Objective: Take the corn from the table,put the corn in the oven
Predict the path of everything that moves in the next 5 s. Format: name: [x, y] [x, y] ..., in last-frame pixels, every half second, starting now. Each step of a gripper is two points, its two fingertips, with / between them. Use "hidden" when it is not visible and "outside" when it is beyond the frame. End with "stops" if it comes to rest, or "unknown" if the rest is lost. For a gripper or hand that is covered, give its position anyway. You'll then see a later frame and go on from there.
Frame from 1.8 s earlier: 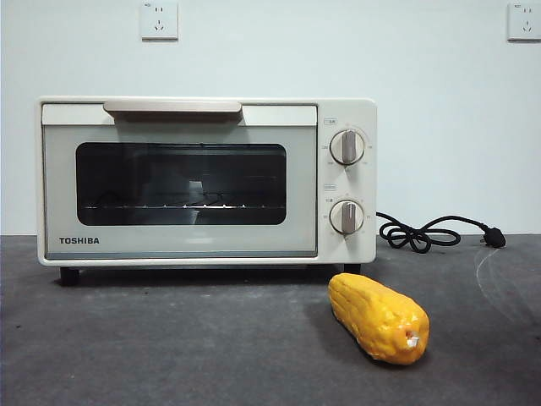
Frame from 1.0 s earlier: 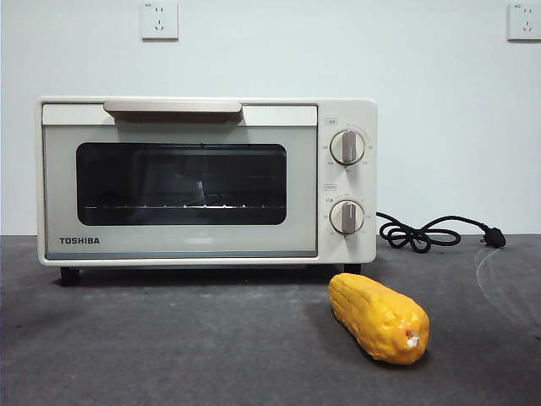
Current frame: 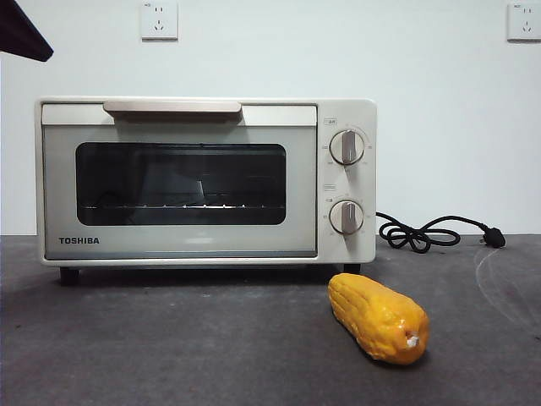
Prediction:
yellow corn cob: [379, 319] [379, 319] [379, 319] [379, 319] [302, 179] hidden hidden hidden hidden hidden hidden
left gripper: [47, 58]/[51, 53] [54, 57]/[58, 52] [52, 58]/[57, 54] [52, 58]/[57, 54] [78, 20]/[82, 16] [113, 6]/[117, 3] [155, 20]/[159, 18] [158, 64]/[163, 61] [156, 97]/[161, 95] [149, 105]/[155, 103] [134, 90]/[140, 89]
right gripper: outside [367, 14]/[443, 84] [330, 223]/[425, 246] [342, 296]/[406, 302] [285, 156]/[326, 159] outside outside outside outside outside outside

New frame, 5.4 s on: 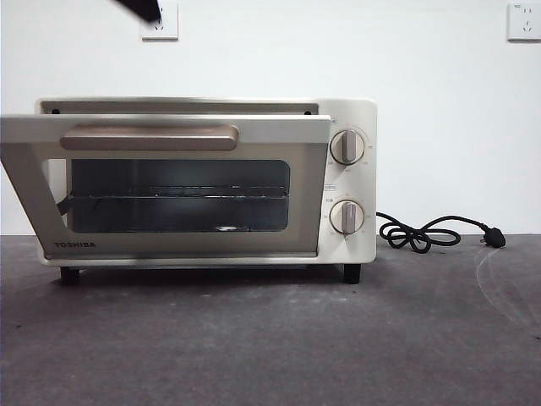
yellow corn cob: hidden hidden hidden [179, 61] [178, 160] [181, 188] [174, 196] stops
toaster oven door: [169, 183] [167, 272] [167, 273] [167, 277] stops
left gripper: [151, 19]/[157, 17] outside outside outside outside outside outside outside [7, 45]/[11, 41] outside outside
right gripper: outside outside outside outside [179, 160]/[190, 152] [179, 193]/[195, 176] [148, 170]/[180, 144] [118, 113]/[158, 90] outside outside outside

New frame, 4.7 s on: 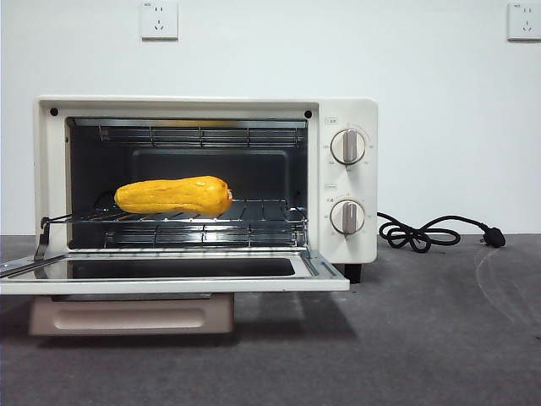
yellow corn cob: [174, 196] [174, 196] [177, 190] [181, 183] [188, 185] [192, 189] stops
toaster oven door: [167, 277] [167, 277] [168, 255] [169, 218] [176, 185] [182, 180] stops
left gripper: outside outside outside outside [28, 165]/[30, 162] [41, 127]/[43, 124] [42, 128]/[44, 125] [29, 110]/[31, 107] outside outside outside

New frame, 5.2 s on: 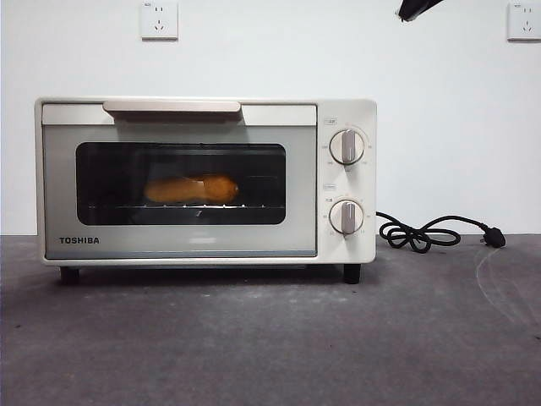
right gripper: [400, 15]/[407, 19] [390, 10]/[397, 15] [387, 7]/[393, 12] [388, 7]/[394, 12] [388, 7]/[394, 12] [388, 7]/[394, 12] [388, 7]/[394, 12] [388, 7]/[394, 12] [388, 7]/[394, 12] [392, 8]/[398, 13] [398, 10]/[405, 15]

